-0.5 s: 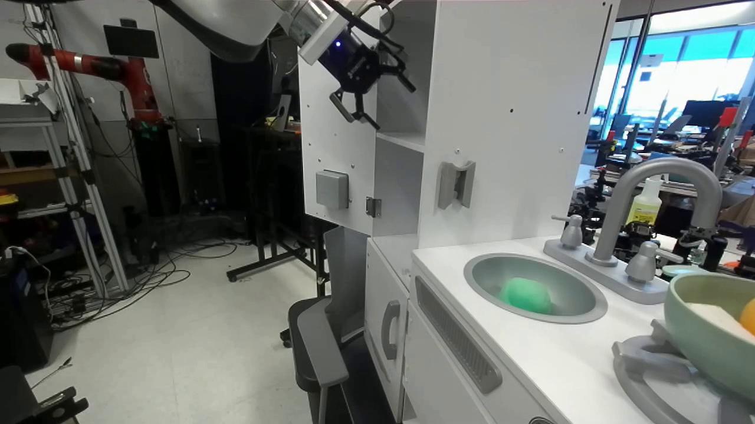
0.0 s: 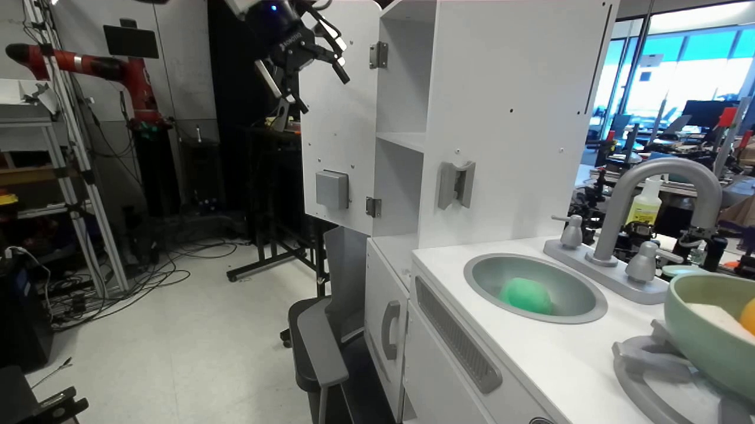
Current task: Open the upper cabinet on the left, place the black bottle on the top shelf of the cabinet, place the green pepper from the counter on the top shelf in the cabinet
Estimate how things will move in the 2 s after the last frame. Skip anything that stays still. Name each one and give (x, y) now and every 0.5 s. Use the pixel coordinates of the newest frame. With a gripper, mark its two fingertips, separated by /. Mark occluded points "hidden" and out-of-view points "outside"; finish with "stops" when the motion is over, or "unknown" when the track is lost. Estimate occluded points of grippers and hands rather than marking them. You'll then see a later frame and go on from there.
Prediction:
gripper: (346, 84)/(309, 112) (295, 63)/(243, 90) (192, 56)/(127, 83) (22, 19)/outside outside

